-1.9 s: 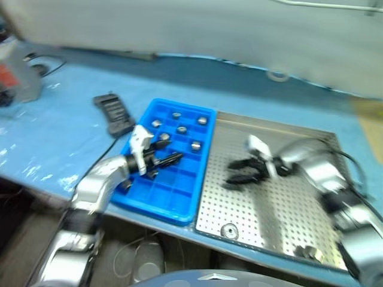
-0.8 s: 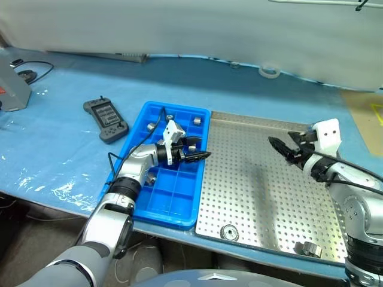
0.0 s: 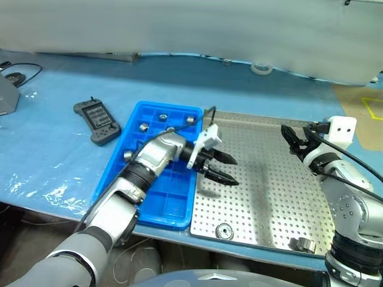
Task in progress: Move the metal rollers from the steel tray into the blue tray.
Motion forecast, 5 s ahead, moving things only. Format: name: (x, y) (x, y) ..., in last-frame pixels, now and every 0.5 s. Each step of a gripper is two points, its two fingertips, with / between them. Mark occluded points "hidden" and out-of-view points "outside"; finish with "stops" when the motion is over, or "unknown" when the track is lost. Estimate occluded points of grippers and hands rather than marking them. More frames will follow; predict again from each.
metal roller: (224, 231) (218, 228) (215, 227) (213, 224) (219, 217) (222, 204) (221, 197) (219, 191) (217, 188) (216, 183) hidden
metal roller: (306, 245) (297, 235) (292, 229) (289, 227) (297, 220) (298, 206) (296, 200) (294, 194) hidden hidden hidden
left gripper: (239, 184)/(238, 164) (234, 211)/(238, 186) (225, 224)/(233, 197) (220, 220)/(233, 194) (229, 210)/(239, 185) (232, 198)/(241, 173) (229, 195)/(239, 169) (225, 191)/(237, 165) (218, 189)/(234, 166) (216, 191)/(233, 171) (223, 179)/(232, 166)
right gripper: (282, 125)/(303, 127) (292, 145)/(316, 147) (293, 154)/(318, 156) (291, 156)/(316, 158) (285, 159)/(310, 161) (280, 158)/(303, 159) (276, 154)/(299, 156) (272, 151)/(295, 153) (274, 153)/(296, 155) (273, 154)/(295, 157) (272, 155)/(294, 158)

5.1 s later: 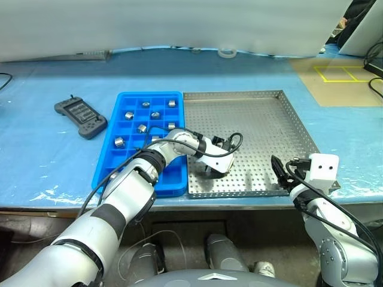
metal roller: hidden (226, 157) (230, 158) (246, 160) (245, 164) (244, 167) (218, 149) (198, 145) (193, 155) (187, 165) (182, 169)
metal roller: hidden hidden hidden hidden hidden hidden (320, 214) (322, 217) (325, 222) (327, 227) hidden
left gripper: (224, 176)/(232, 164) (230, 152)/(234, 128) (221, 129)/(217, 108) (197, 134)/(189, 115) (191, 139)/(184, 120) (185, 144)/(178, 126) (168, 139)/(158, 122) (159, 138)/(147, 122) (157, 140)/(144, 124) (155, 141)/(141, 126) (176, 138)/(165, 122)
right gripper: (272, 155)/(294, 158) (262, 151)/(283, 152) (231, 147)/(247, 140) (222, 153)/(236, 145) (225, 158)/(237, 151) (228, 163)/(238, 157) (202, 147)/(210, 138) (184, 146)/(189, 133) (180, 157)/(185, 141) (177, 168)/(180, 149) (212, 166)/(218, 149)

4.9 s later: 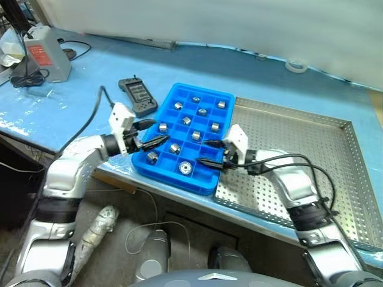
metal roller: (186, 168) (169, 172) stops
metal roller: hidden hidden (301, 200) (301, 200) (300, 200) (327, 196) (343, 204) (346, 205) stops
left gripper: (169, 137)/(157, 121) (200, 140)/(194, 123) (205, 149)/(198, 132) (200, 149)/(193, 132) (201, 148)/(194, 132) (203, 146)/(195, 130) (206, 148)/(197, 130) (206, 149)/(198, 132) (206, 151)/(198, 135) (204, 153)/(196, 137) (201, 154)/(193, 137)
right gripper: (196, 160)/(201, 142) (275, 193)/(287, 175) (297, 203)/(308, 184) (295, 198)/(306, 179) (294, 198)/(305, 179) (294, 175)/(309, 157) (286, 166)/(303, 151) (319, 176)/(332, 157) (356, 192)/(363, 168) (358, 203)/(357, 179) (356, 206)/(348, 181)

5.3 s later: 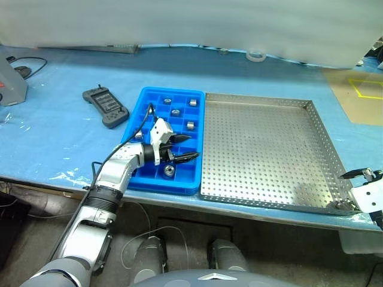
metal roller: (169, 171) (169, 170) (171, 170) (174, 170) (177, 170) (179, 170) (180, 170) (178, 170) (177, 170) (184, 169) (186, 168)
metal roller: (347, 206) (347, 206) (345, 205) (347, 209) (352, 213) (355, 214) (355, 215) (330, 198) (259, 163) (217, 153) (208, 156)
left gripper: (199, 154)/(191, 137) (197, 154)/(189, 137) (196, 153)/(188, 136) (194, 154)/(185, 137) (192, 153)/(182, 137) (190, 152)/(181, 136) (189, 151)/(180, 135) (191, 147)/(182, 130) (182, 140)/(171, 123) (163, 144)/(149, 130) (164, 145)/(150, 130)
right gripper: (349, 202)/(339, 177) (353, 204)/(342, 180) (342, 206)/(329, 183) (338, 213)/(331, 188) (337, 219)/(335, 194) (342, 219)/(346, 199) (348, 219)/(357, 204) (324, 203)/(331, 192) (255, 169)/(257, 158) (214, 159)/(215, 147) (210, 162)/(210, 145)

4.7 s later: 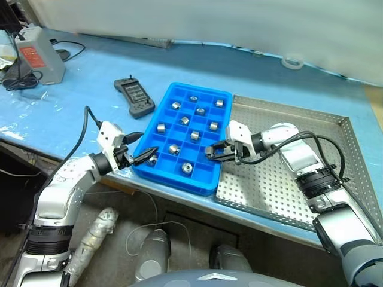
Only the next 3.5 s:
metal roller: (187, 168) (186, 167) (181, 168) (176, 169) stops
metal roller: (210, 152) (207, 158) (201, 155) (197, 155) stops
left gripper: (159, 148)/(144, 133) (168, 143)/(153, 128) (194, 133)/(181, 120) (203, 128)/(189, 115) (202, 124)/(188, 111) stops
right gripper: (208, 158)/(209, 146) (211, 164)/(211, 144) (227, 131)/(240, 124) (229, 119)/(240, 120) (228, 115)/(239, 117) stops

